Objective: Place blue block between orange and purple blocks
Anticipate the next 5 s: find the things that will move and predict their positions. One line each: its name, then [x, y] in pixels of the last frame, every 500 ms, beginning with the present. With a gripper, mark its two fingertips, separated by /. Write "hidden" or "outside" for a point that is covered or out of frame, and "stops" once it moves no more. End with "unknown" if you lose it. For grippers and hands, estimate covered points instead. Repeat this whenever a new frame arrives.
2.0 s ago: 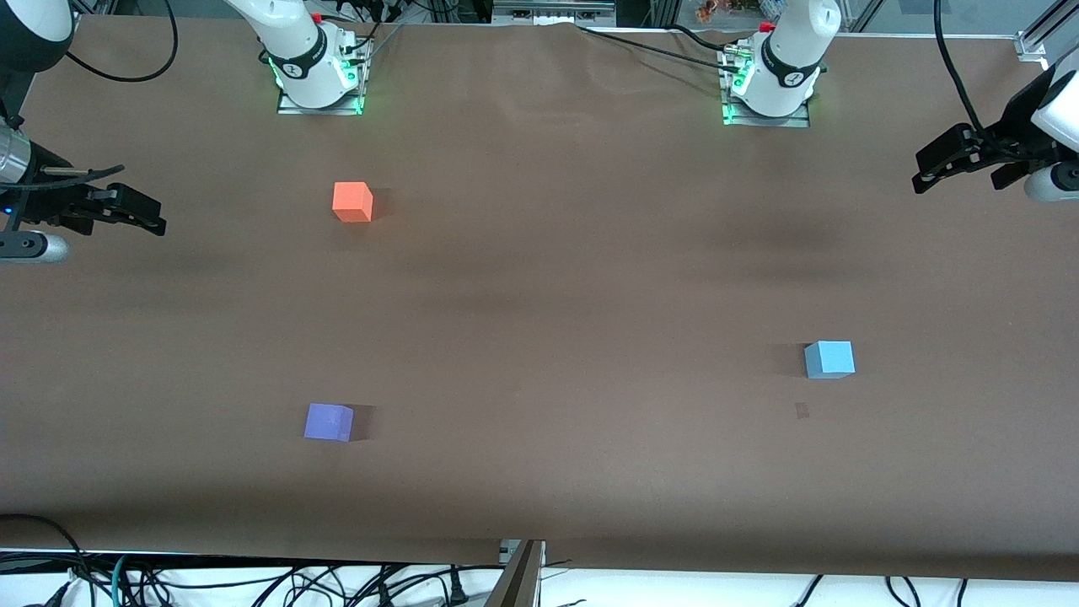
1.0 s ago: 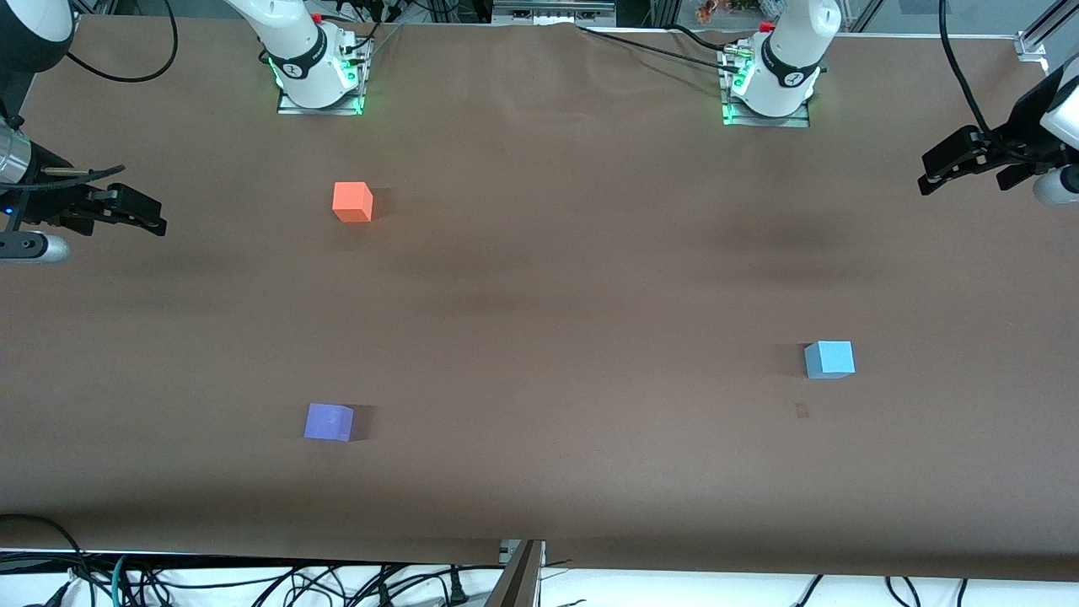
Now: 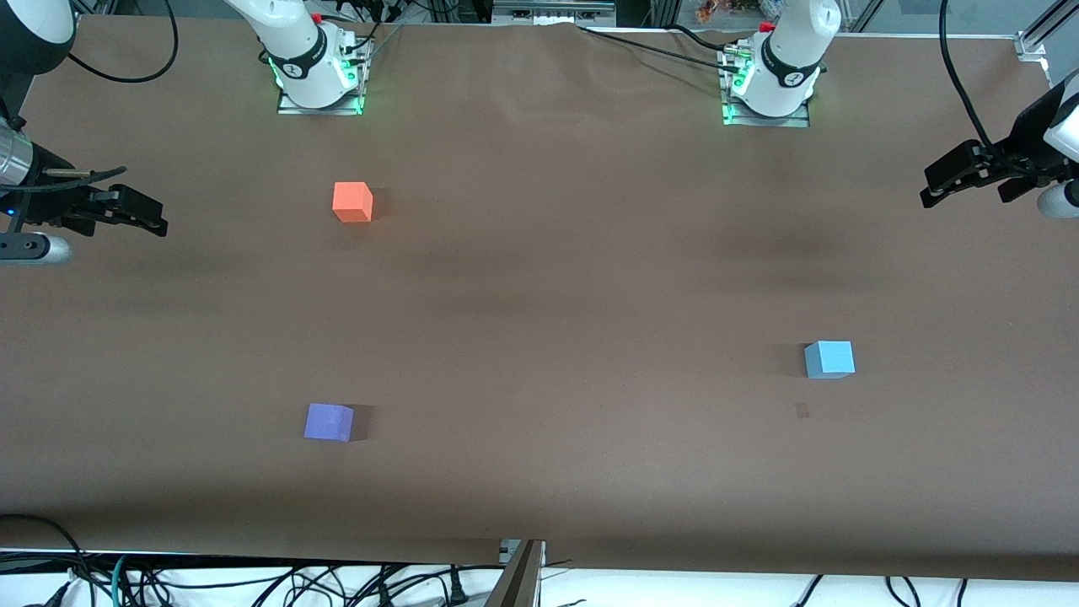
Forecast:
robot's left gripper: [927, 200]/[998, 194] [924, 197]/[996, 192] [924, 197]/[996, 192] [924, 196]/[996, 191] [925, 196]/[996, 190] [921, 208]/[991, 201] [886, 232]/[952, 226] [867, 268]/[920, 268] [818, 299]/[865, 300] [811, 331]/[857, 332] [811, 351]/[857, 352]

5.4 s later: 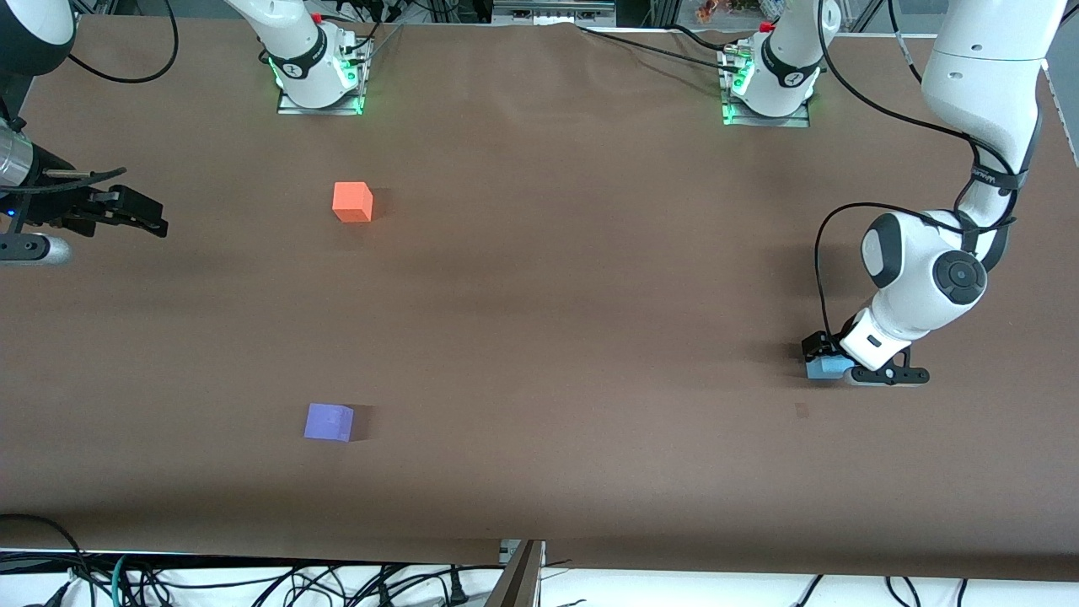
light blue block: [830, 359] [824, 359] [793, 356] [694, 345] [595, 334] [534, 328] [525, 329] stops
robot's left gripper: [809, 358]/[854, 359] [813, 361]/[845, 361] [796, 360]/[824, 363] [725, 363]/[753, 366] [580, 333]/[607, 331] [518, 325]/[544, 321] [504, 330]/[540, 323] [536, 362]/[578, 349] [650, 400]/[689, 374] [751, 377]/[797, 352] [898, 251]/[959, 227]
robot's right gripper: [97, 230]/[162, 231] [97, 230]/[163, 231] [98, 231]/[163, 231] [98, 231]/[164, 232] [108, 243]/[172, 243] [123, 259]/[184, 260] [127, 262]/[187, 262] [205, 299]/[263, 292] [337, 332]/[390, 316] [439, 334]/[488, 319] [474, 337]/[519, 321]

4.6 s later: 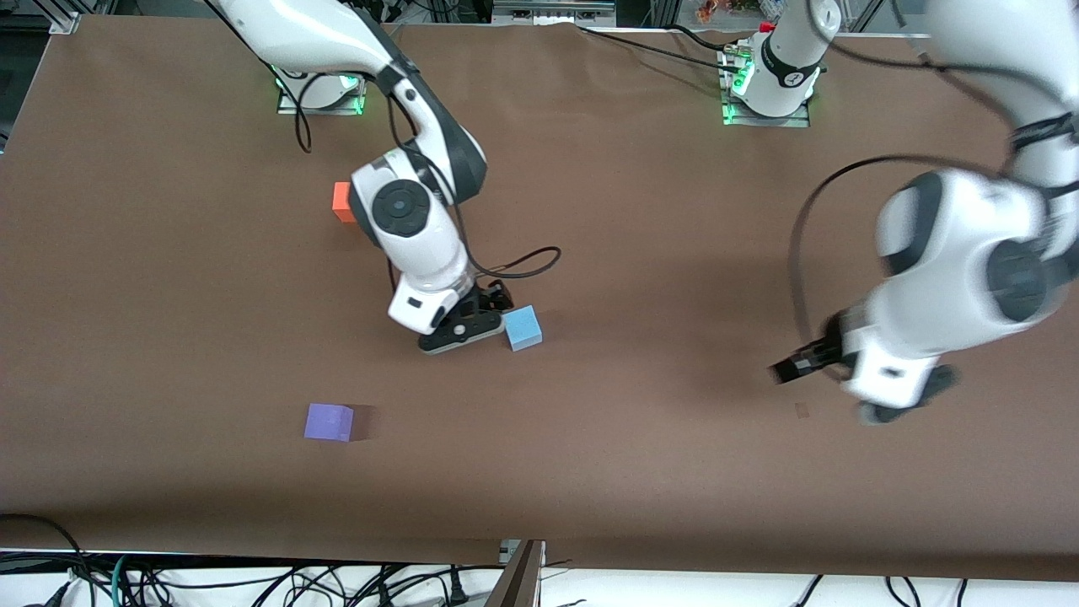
light blue block: [521, 327] [522, 328] [523, 328] [526, 327] [473, 353] [362, 360] [345, 334] [330, 317] [327, 312] [331, 314] [341, 315]
robot's left gripper: [772, 372]/[819, 347] [902, 237]/[965, 212] [882, 219]/[943, 198] [912, 247]/[977, 242] [943, 201]/[1013, 199] [937, 198]/[1007, 197] [918, 202]/[989, 203] [931, 196]/[1002, 195] [929, 198]/[1000, 197] stops
robot's right gripper: [447, 335]/[495, 319] [478, 336]/[522, 320] [502, 329]/[544, 313] [507, 329]/[544, 315] [458, 354]/[488, 348] [346, 349]/[378, 350] [329, 327]/[358, 330] [313, 314]/[341, 314] [310, 309]/[339, 310] [314, 313]/[342, 313] [321, 315]/[358, 313]

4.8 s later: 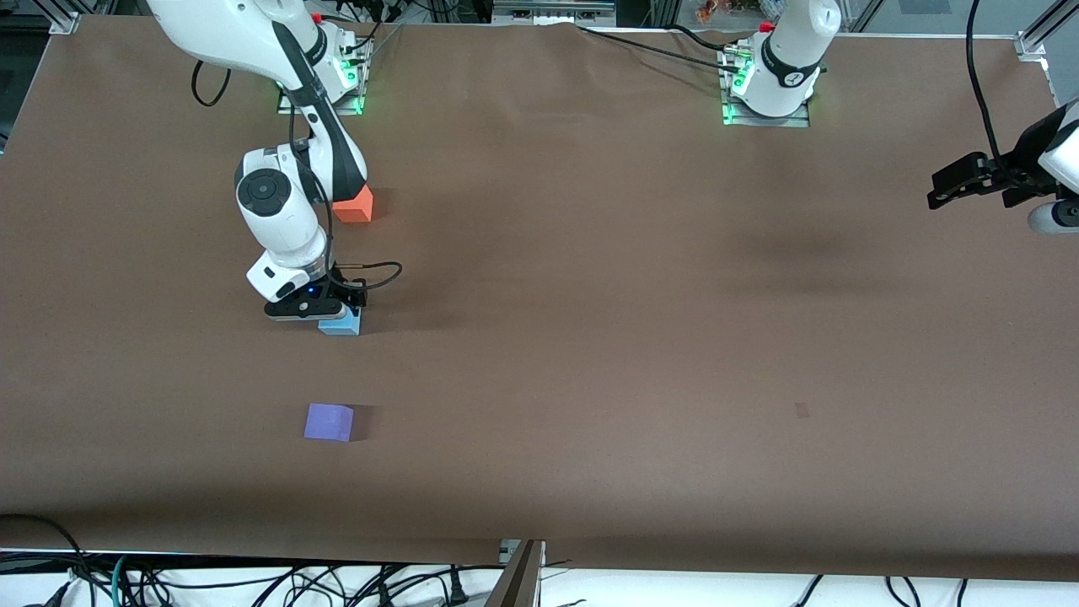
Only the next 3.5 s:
robot's left gripper: [933, 202]/[1002, 199] [928, 211]/[997, 209] [940, 215]/[1011, 213] [940, 218]/[1010, 216] [942, 240]/[1013, 237] [931, 246]/[1001, 244] [930, 247]/[999, 245] unknown
robot's right gripper: [324, 314]/[353, 313] [305, 315]/[354, 311] [236, 287]/[296, 280] [192, 260]/[258, 252] [187, 253]/[254, 249] [65, 198]/[138, 196] [90, 190]/[157, 189] unknown

